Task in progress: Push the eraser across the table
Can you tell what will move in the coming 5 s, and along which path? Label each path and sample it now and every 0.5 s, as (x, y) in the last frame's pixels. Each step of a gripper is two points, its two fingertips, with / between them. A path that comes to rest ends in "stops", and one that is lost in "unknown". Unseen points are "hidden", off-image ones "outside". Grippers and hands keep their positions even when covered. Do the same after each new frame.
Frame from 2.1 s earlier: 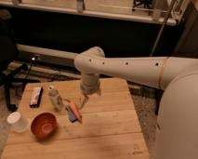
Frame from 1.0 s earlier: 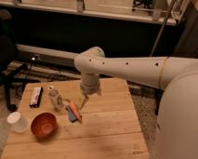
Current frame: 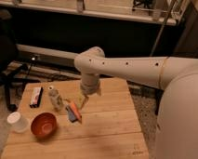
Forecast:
robot's right gripper: (79, 109)/(96, 96) (79, 109)/(96, 96) (75, 96)/(90, 81) (59, 72)/(70, 59) (32, 65)/(35, 62) (16, 70)/(16, 69) (10, 80)/(11, 79) (17, 82)/(18, 81) (17, 86)/(21, 77) (17, 90)/(26, 72) (22, 90)/(29, 78)

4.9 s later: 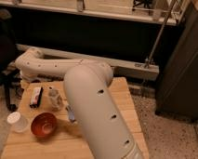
robot's right gripper: (20, 91)/(29, 77) (24, 80)/(26, 76) (16, 84)/(17, 82) (18, 91)/(18, 90) (21, 95)/(21, 94) (20, 97)/(20, 96) (22, 99)/(22, 98) (25, 99)/(25, 98) (24, 99)/(24, 98) (28, 100)/(28, 99) (34, 98)/(34, 97)

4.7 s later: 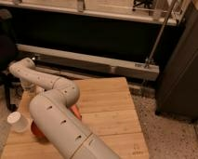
black eraser with white label: (39, 97) hidden hidden hidden hidden hidden hidden (65, 100) (69, 102) (73, 103) (77, 104)
orange toy carrot: (75, 111) hidden hidden hidden hidden hidden hidden (74, 117) (75, 117) (79, 119) (81, 121)
grey cloth: hidden hidden hidden hidden hidden hidden hidden hidden (76, 116) (79, 119) (82, 121)
robot's right gripper: (30, 99)/(30, 98) (36, 97)/(36, 96) (40, 97)/(41, 97) (47, 98)/(47, 97) (50, 98)/(50, 97) (53, 98)/(53, 98) (55, 100)/(56, 99) (59, 101)/(59, 100) (62, 103)/(62, 102) (64, 106)/(65, 105) (68, 107)/(68, 106)

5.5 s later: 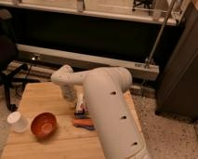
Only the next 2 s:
black eraser with white label: (80, 105) (84, 106) (87, 106) (91, 107) (93, 107)
clear plastic bottle: (88, 102) (92, 103) (96, 103) (100, 104) (102, 104)
orange toy carrot: (84, 122) (85, 123) (86, 124) (87, 125) (88, 126)
grey cloth: (85, 123) (88, 125) (89, 126) (91, 128) (92, 129)
robot's right gripper: (72, 107)/(72, 106) (74, 109)/(75, 108) (78, 110)/(79, 109) (81, 110)/(82, 109) (84, 111)/(85, 110)

